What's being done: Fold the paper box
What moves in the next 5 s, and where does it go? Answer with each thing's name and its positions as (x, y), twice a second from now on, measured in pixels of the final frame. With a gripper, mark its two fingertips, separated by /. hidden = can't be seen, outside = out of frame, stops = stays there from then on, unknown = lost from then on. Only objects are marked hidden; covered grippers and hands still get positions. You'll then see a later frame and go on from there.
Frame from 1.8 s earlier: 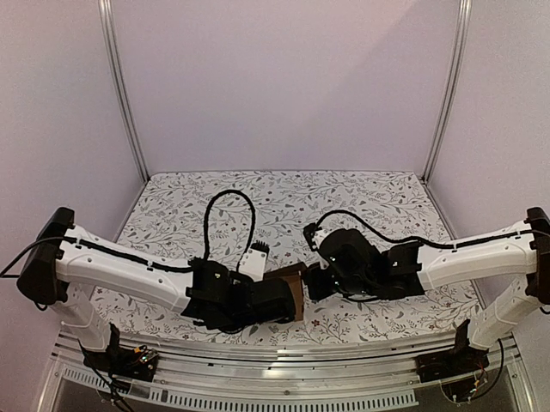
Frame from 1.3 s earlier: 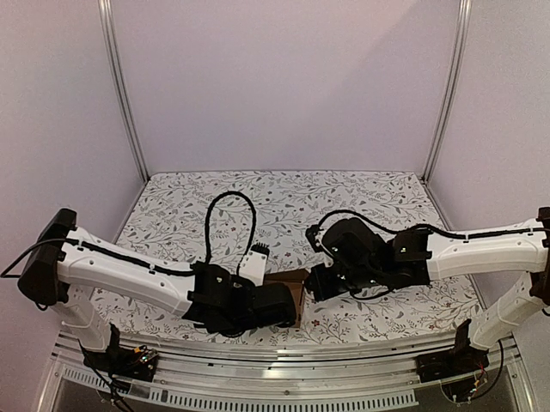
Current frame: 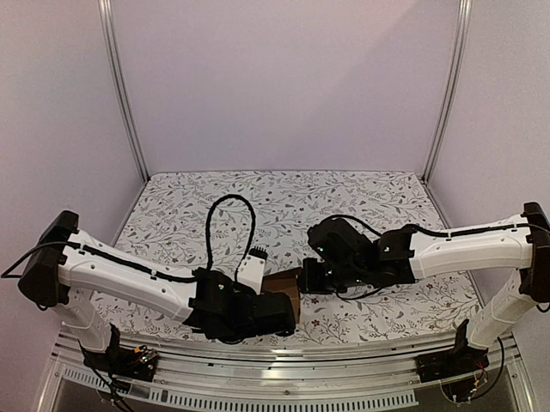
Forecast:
robot's left gripper: (251, 291)/(251, 291) (247, 292)/(258, 296) (236, 294)/(263, 305) (234, 265)/(251, 271) (252, 275)/(263, 280) (255, 280)/(264, 285) (258, 281)/(263, 283) (260, 281)/(263, 282) (263, 284)/(265, 285) (267, 289)/(270, 290) (264, 291)/(271, 295)
robot's right gripper: (298, 284)/(298, 284) (296, 289)/(296, 289) (295, 287)/(295, 287) (293, 286)/(294, 285) (290, 285)/(291, 284) (288, 285)/(289, 284) (280, 289)/(292, 283) (277, 296)/(297, 284) (281, 263)/(295, 257) (281, 265)/(289, 262) (283, 278)/(287, 277)

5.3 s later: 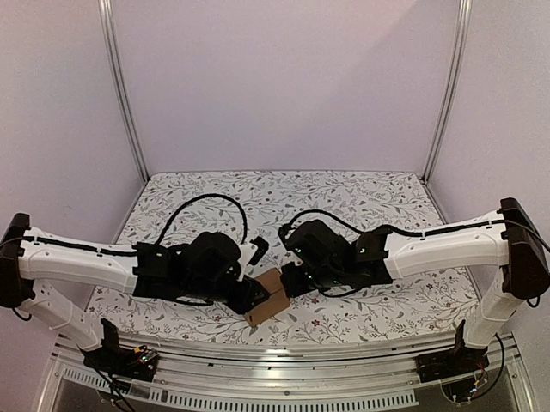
brown cardboard box: (264, 297) (264, 297) (264, 297) (264, 298) (264, 298) (264, 298) (262, 297) (258, 293) (252, 287) stops
robot's left gripper: (260, 291)/(268, 296) (255, 280)/(255, 280) (249, 298)/(249, 298) (249, 298)/(249, 298) (249, 297)/(249, 297) (234, 264)/(246, 268) (237, 269)/(241, 269) (246, 277)/(246, 277) (236, 278)/(237, 278) stops
robot's right gripper: (283, 280)/(284, 279) (283, 279)/(284, 279) (282, 279)/(283, 279) (266, 271)/(267, 271) (261, 289)/(261, 289) (280, 285)/(280, 285) (297, 314)/(297, 314) (279, 300)/(279, 300) (268, 284)/(268, 284) (269, 298)/(269, 298) (257, 297)/(257, 297)

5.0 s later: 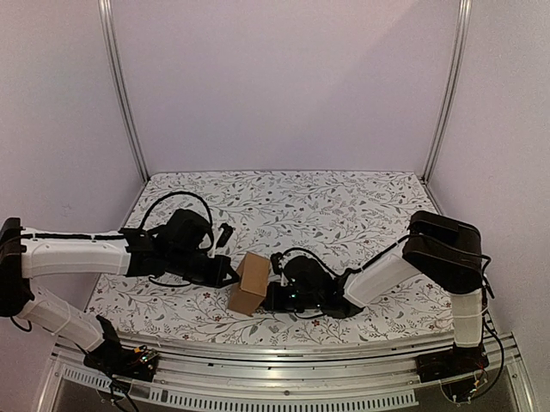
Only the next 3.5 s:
brown cardboard box: (249, 284) (262, 286) (265, 289) (266, 290) (267, 290) (278, 283) (287, 274) (289, 272)
robot's left gripper: (238, 279)/(238, 279) (243, 277)/(244, 277) (244, 271)/(244, 271) (233, 273)/(237, 273) (242, 286)/(242, 286) (253, 281)/(253, 281) (268, 268)/(268, 268) (247, 255)/(262, 257)
robot's right gripper: (257, 297)/(258, 297) (275, 294)/(275, 294) (304, 297)/(304, 297) (310, 280)/(312, 280) (293, 281)/(294, 281) (297, 278)/(297, 278) (311, 266)/(311, 266) (322, 254)/(341, 254)

